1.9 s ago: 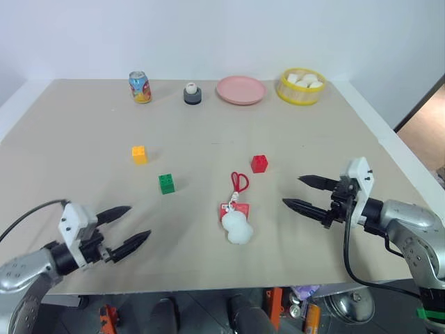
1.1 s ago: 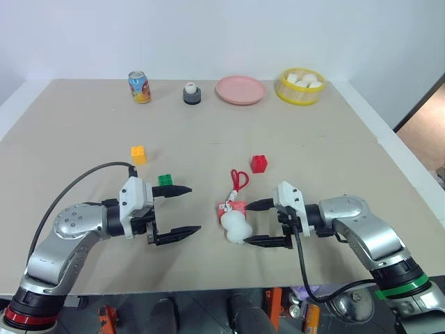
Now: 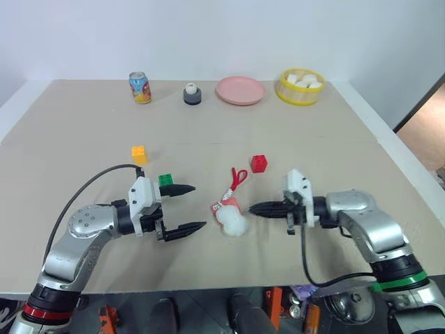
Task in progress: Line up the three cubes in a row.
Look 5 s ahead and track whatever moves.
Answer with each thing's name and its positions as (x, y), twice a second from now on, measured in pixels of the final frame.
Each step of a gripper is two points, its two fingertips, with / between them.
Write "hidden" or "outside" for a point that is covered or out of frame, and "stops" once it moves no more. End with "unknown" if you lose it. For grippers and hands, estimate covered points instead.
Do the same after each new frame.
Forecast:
white plush keychain with red tag and strap: (231, 212) (229, 213) (229, 213) (226, 210) (222, 206) (222, 203) (252, 193) (352, 161) (363, 148) (351, 148) (338, 148)
left gripper: (195, 188)/(207, 223) (203, 187)/(213, 222) (198, 195)/(206, 229) (194, 199)/(202, 234) (192, 203)/(200, 237) (192, 202)/(201, 236) (197, 198)/(206, 232) (218, 180)/(227, 214) (225, 179)/(233, 213) (220, 181)/(228, 214) (214, 182)/(224, 216)
right gripper: (249, 207)/(248, 211) (277, 182)/(275, 190) (253, 194)/(251, 219) (238, 199)/(235, 227) (227, 200)/(224, 227) (226, 204)/(225, 222) (259, 200)/(259, 209) (355, 166)/(352, 171) (357, 156)/(349, 162) (327, 165)/(314, 174) (297, 174)/(279, 186)

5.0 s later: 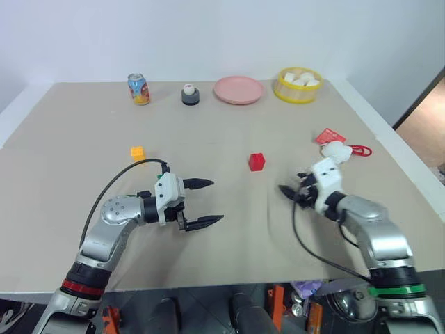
red cube: (259, 164) (255, 162) (252, 161) (247, 161) (255, 161) (254, 190) (252, 206) (249, 209) stops
left gripper: (214, 182)/(224, 216) (213, 181)/(224, 214) (213, 180)/(225, 212) (212, 181)/(225, 212) (206, 183)/(218, 215) (198, 191)/(207, 226) (187, 194)/(197, 231) (179, 192)/(191, 229) (176, 191)/(189, 227) (176, 187)/(189, 224) (165, 185)/(180, 218)
right gripper: (297, 174)/(279, 186) (275, 169)/(257, 180) (262, 162)/(244, 172) (254, 160)/(241, 168) (262, 160)/(249, 168) (260, 186)/(250, 199) (256, 200)/(250, 217) (253, 202)/(249, 220) (252, 203)/(248, 222) (255, 201)/(257, 226) (272, 181)/(274, 209)

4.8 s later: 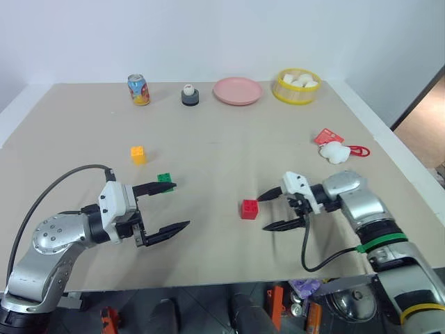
green cube: (161, 184) (161, 184) (164, 183) (165, 182) (165, 182) (166, 182) (169, 184) (183, 194) (200, 213) (202, 207) (205, 207)
left gripper: (177, 184)/(190, 221) (141, 187)/(162, 209) (128, 188)/(152, 205) (134, 185)/(156, 200) (150, 179)/(167, 196) (161, 177)/(178, 195) (163, 179)/(176, 192) (178, 191)/(188, 202) (196, 206)/(203, 222) (198, 201)/(205, 216) (201, 201)/(208, 216)
right gripper: (257, 200)/(262, 228) (271, 140)/(266, 168) (251, 136)/(246, 165) (242, 142)/(238, 171) (244, 142)/(239, 171) (245, 141)/(239, 170) (246, 142)/(240, 171) (250, 153)/(247, 185) (254, 193)/(261, 232) (260, 181)/(263, 216) (265, 172)/(266, 205)

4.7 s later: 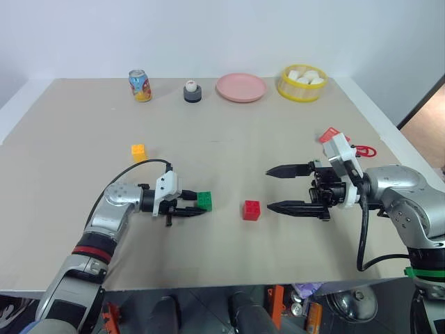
green cube: (204, 202) (207, 210) (211, 208) stops
yellow cube: (140, 153) (140, 153) (140, 153) (140, 153) (140, 153) (140, 153) (140, 153) (143, 152) (146, 152) (149, 151) (156, 171)
left gripper: (200, 196)/(207, 211) (202, 205)/(209, 220) (208, 202)/(213, 219) (205, 196)/(209, 222) (171, 188)/(178, 215) (139, 176)/(158, 190) (129, 163)/(155, 168) (133, 154)/(159, 158) (138, 153)/(156, 156) (141, 152)/(156, 155) (150, 170)/(162, 178)
right gripper: (266, 173)/(266, 206) (265, 172)/(266, 205) (265, 171)/(265, 204) (265, 170)/(265, 203) (263, 165)/(263, 198) (247, 153)/(243, 186) (239, 147)/(233, 179) (241, 145)/(233, 175) (244, 142)/(234, 170) stops

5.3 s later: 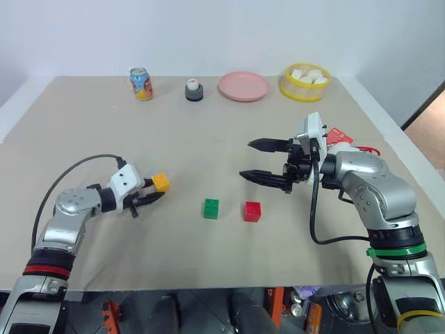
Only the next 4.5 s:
yellow cube: (161, 183) (171, 198) (173, 203) (171, 203) (171, 205) stops
left gripper: (155, 180)/(165, 192) (166, 195)/(174, 209) (168, 199)/(176, 213) (167, 199)/(174, 214) (166, 200)/(173, 216) (166, 202)/(172, 218) (170, 198)/(174, 216) (172, 195)/(172, 219) (151, 190)/(152, 218) (99, 161)/(119, 173)
right gripper: (248, 144)/(239, 173) (248, 144)/(239, 173) (249, 144)/(240, 174) (250, 144)/(241, 174) (250, 144)/(241, 173) (250, 143)/(241, 172) (250, 145)/(241, 174) (250, 143)/(241, 172) (250, 139)/(241, 169) (279, 131)/(262, 152)

